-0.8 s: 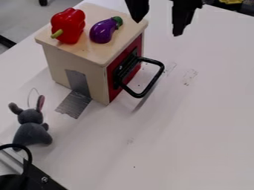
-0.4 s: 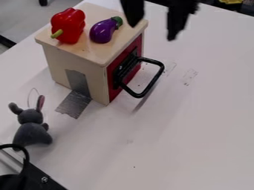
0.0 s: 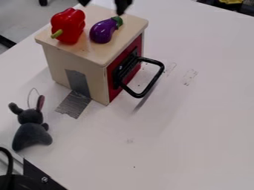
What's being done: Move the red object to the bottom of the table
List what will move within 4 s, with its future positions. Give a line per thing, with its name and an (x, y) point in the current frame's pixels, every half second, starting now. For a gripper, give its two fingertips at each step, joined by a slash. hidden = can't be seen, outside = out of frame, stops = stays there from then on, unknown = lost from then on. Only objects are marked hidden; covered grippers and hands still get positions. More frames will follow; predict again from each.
red bell pepper: (68, 26) (68, 26) (67, 26) (68, 25) (73, 20) (86, 56) (105, 115) (115, 148) (118, 155)
robot gripper: (84, 6)/(120, 15) (64, 11)/(96, 18) (50, 16)/(79, 22) (48, 21)/(76, 27) (54, 18)/(82, 25) (67, 52)/(97, 64) (86, 109)/(115, 127) (97, 141)/(124, 162) (98, 134)/(128, 156)

